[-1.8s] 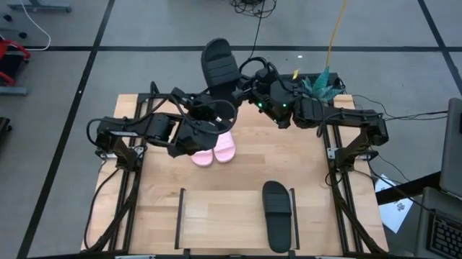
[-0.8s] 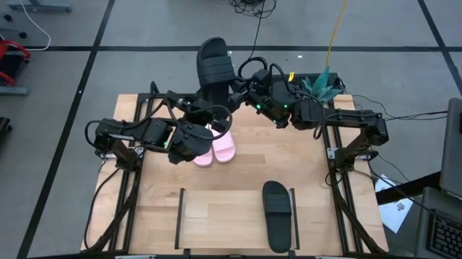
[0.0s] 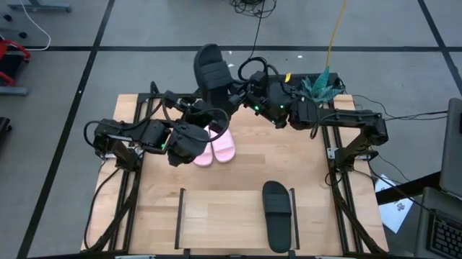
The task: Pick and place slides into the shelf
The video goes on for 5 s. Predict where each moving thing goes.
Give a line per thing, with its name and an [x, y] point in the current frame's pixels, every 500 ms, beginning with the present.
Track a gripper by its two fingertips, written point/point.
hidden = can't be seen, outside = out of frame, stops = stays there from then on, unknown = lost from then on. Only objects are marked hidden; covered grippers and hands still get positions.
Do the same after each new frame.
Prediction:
robot's left gripper: [201, 83]/[208, 87] [200, 83]/[207, 87] [204, 88]/[211, 92] [202, 81]/[209, 85] [202, 78]/[209, 82] [199, 76]/[205, 80] [199, 75]/[204, 80] [196, 67]/[201, 73] [200, 63]/[204, 68] [204, 64]/[205, 64] [203, 64]/[203, 64]
robot's right gripper: [226, 79]/[226, 79] [226, 77]/[226, 77] [228, 70]/[228, 70] [228, 71]/[228, 71] [227, 72]/[227, 72] [222, 77]/[222, 77] [222, 79]/[222, 79] [221, 81]/[221, 81] [222, 83]/[222, 83] [222, 84]/[222, 84] [220, 86]/[223, 84]

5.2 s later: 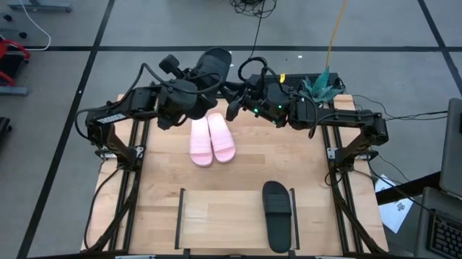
black slide sandal: [209, 83] [209, 86] [193, 84] [196, 107] [231, 153] [234, 165] [236, 177] [249, 206] [252, 209] [245, 212] [246, 204]
robot's left gripper: [202, 64]/[202, 64] [205, 68]/[205, 68] [185, 61]/[185, 61] [186, 91]/[186, 91] [233, 138]/[233, 138] [219, 135]/[219, 135] [227, 161]/[227, 161] [241, 185]/[241, 185] [244, 191]/[244, 191] [239, 193]/[239, 193] [241, 184]/[241, 184]
robot's right gripper: [219, 86]/[224, 83] [212, 97]/[216, 89] [213, 113]/[218, 103] [263, 88]/[273, 80] [318, 67]/[328, 60] [318, 72]/[327, 66] [305, 77]/[314, 70] [303, 80]/[312, 73] [304, 82]/[312, 75] [293, 123]/[294, 112] [287, 167]/[282, 157]

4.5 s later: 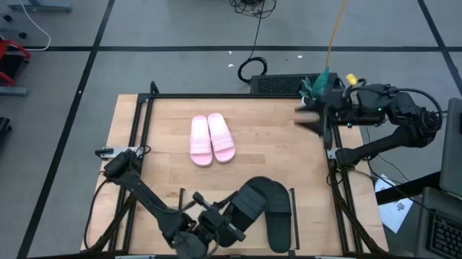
black slide sandal: [245, 212] [246, 204] [247, 196] [250, 191] [250, 191] [249, 191] [248, 192] [246, 192] [243, 193] [241, 195] [243, 199]
robot's left gripper: [239, 193]/[239, 193] [241, 184]/[241, 184] [242, 177]/[242, 177] [243, 177]/[243, 177] [243, 176]/[243, 176] [243, 176]/[243, 176] [242, 176]/[242, 176] [243, 173]/[243, 173] [243, 173]/[243, 173] [239, 179]/[240, 179] [229, 189]/[232, 192]
robot's right gripper: [293, 123]/[294, 112] [287, 167]/[282, 157] [278, 184]/[272, 174] [282, 176]/[277, 166] [278, 186]/[273, 177] [271, 191]/[266, 182] [268, 196]/[262, 187] [268, 200]/[262, 192] [261, 198]/[257, 193] [257, 193]/[257, 193] [261, 193]/[261, 192]

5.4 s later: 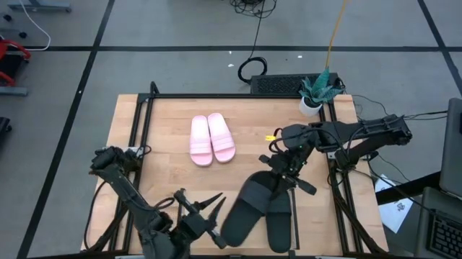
black slide sandal: [250, 209] [250, 219] [250, 219] [250, 217] [251, 219] [252, 220] [252, 221] [251, 220] stops
robot's right gripper: [270, 199]/[270, 199] [269, 208]/[269, 208] [263, 206]/[263, 206] [264, 203]/[264, 203] [266, 203]/[266, 203] [264, 206]/[264, 206] [263, 207]/[263, 207] [263, 206]/[263, 206] [260, 201]/[260, 201] stops

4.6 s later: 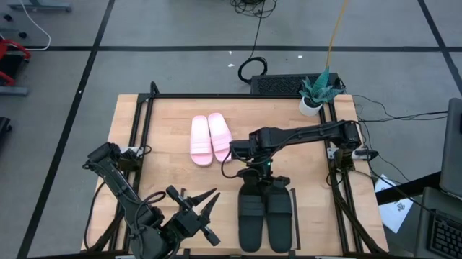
robot's left gripper: [217, 189]/[220, 193] [217, 188]/[221, 192] [217, 188]/[221, 192] [217, 188]/[221, 192] [218, 188]/[221, 192] [209, 144]/[212, 147] [190, 106]/[192, 109] [193, 111]/[193, 114] [191, 121]/[192, 122] [198, 135]/[199, 136] [198, 136]/[200, 137]
robot's right gripper: [263, 202]/[263, 202] [262, 202]/[261, 201] [260, 201]/[254, 198] [261, 200]/[254, 196] [263, 198]/[256, 194] [259, 182]/[252, 174] [254, 134]/[252, 123] [249, 117]/[249, 107] stops

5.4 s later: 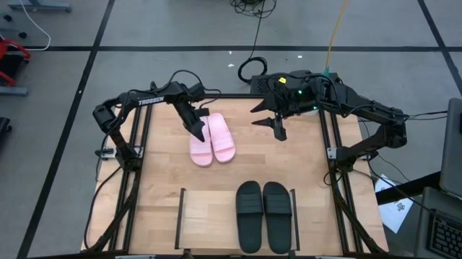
robot's left gripper: [203, 141]/[204, 141] [196, 145]/[199, 147] [179, 134]/[181, 139] [176, 121]/[178, 124] [196, 119]/[197, 120] [201, 128]/[205, 127] [196, 115]/[197, 115] [168, 130]/[170, 136] [175, 147]/[177, 152] [188, 142]/[189, 149] [190, 153]/[191, 160]
robot's right gripper: [252, 123]/[251, 113] [253, 125]/[252, 115] [252, 124]/[251, 114] [249, 121]/[249, 111] [247, 118]/[246, 108] [247, 114]/[247, 104] [247, 115]/[247, 105] [248, 116]/[247, 105] [247, 110]/[248, 100] stops

